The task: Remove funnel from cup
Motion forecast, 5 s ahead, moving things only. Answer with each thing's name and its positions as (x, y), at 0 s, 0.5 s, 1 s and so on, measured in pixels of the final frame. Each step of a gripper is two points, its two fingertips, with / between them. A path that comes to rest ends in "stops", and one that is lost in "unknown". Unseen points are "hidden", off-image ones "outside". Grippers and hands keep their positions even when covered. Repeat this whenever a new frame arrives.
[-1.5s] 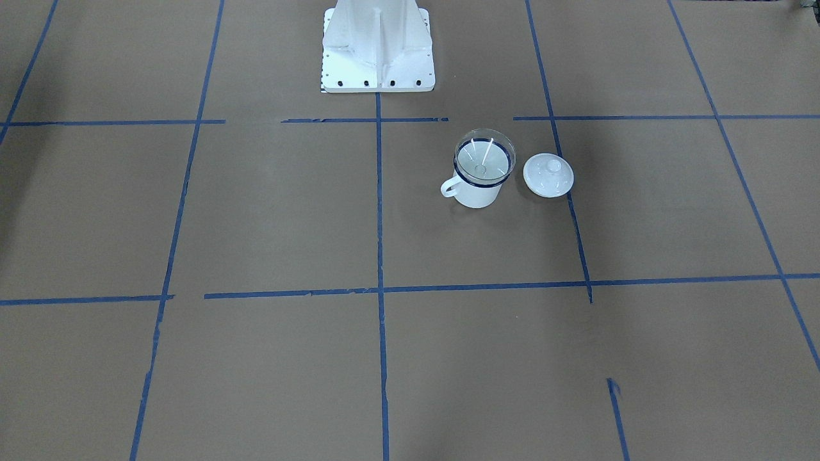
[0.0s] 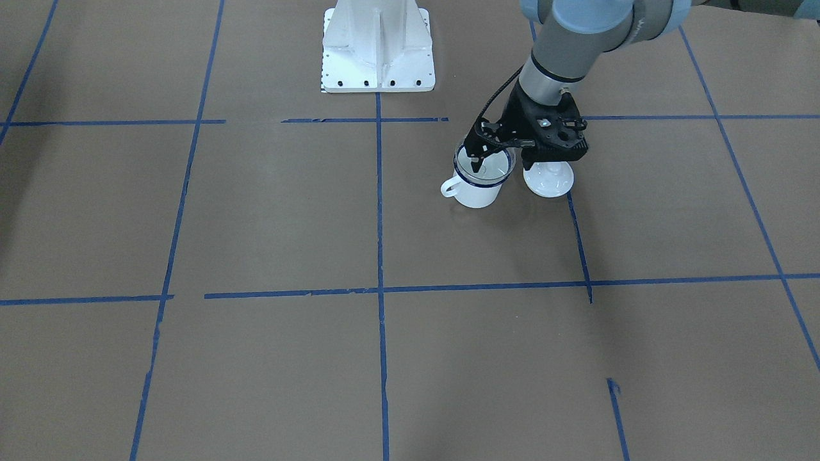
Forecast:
clear funnel: (484, 156) (484, 156) (484, 156) (491, 153) (505, 147) (515, 170) (516, 270) (528, 321) (547, 342) (540, 343) (530, 343)
robot's left gripper: (525, 169)/(478, 170) (494, 167)/(449, 170) (481, 165)/(441, 167) (464, 166)/(454, 167) (464, 152)/(462, 152) (485, 158)/(483, 158) (493, 263)/(492, 264) (538, 332)/(538, 332) (549, 341)/(548, 343) (552, 309)/(535, 318) (595, 227)/(556, 231)

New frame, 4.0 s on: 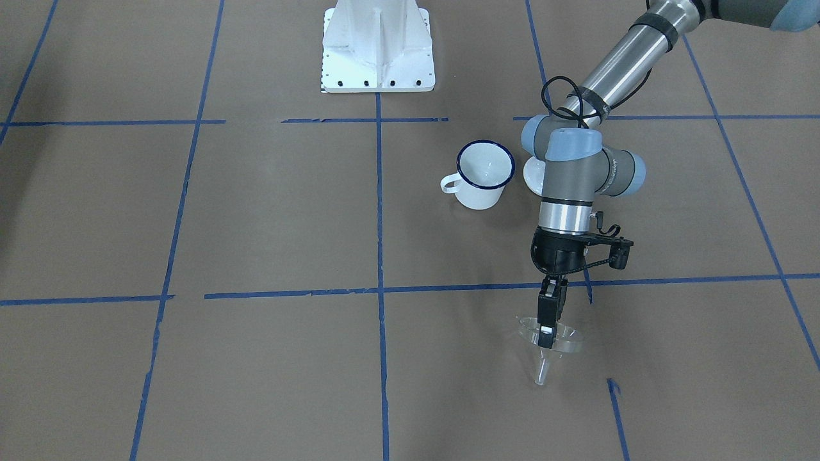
clear funnel: (548, 343) (539, 343) (530, 343) stops
robot's left gripper: (548, 341)/(547, 343) (553, 306)/(535, 315) (596, 225)/(557, 228) (613, 174)/(564, 176) (594, 165)/(549, 163) (579, 166)/(539, 164) (575, 164)/(536, 163) (576, 166)/(540, 166) (567, 169)/(546, 170) stops

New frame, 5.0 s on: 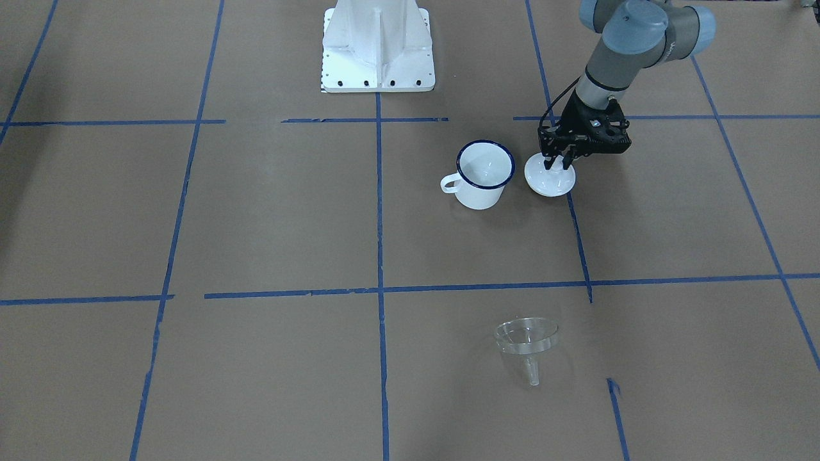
round white lid: (550, 174) (528, 169) (507, 164) (490, 160) stops
robot's left gripper: (564, 168)/(549, 168) (577, 136)/(560, 136) (528, 131)/(510, 132) (502, 154)/(485, 156) (498, 152)/(481, 154) (501, 152)/(485, 154) (497, 150)/(481, 152) (498, 150)/(480, 152) (512, 143)/(468, 147) (540, 143)/(493, 144) (683, 166)/(627, 158)

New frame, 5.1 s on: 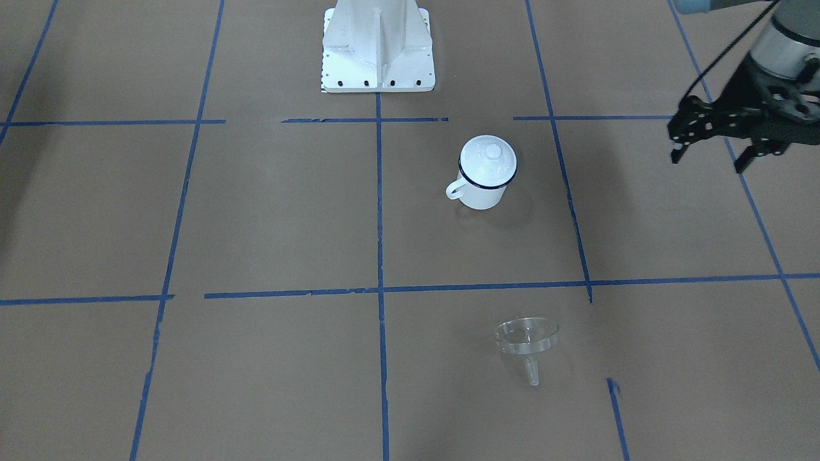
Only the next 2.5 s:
robot's left gripper: (735, 169)/(677, 161) outside outside stops

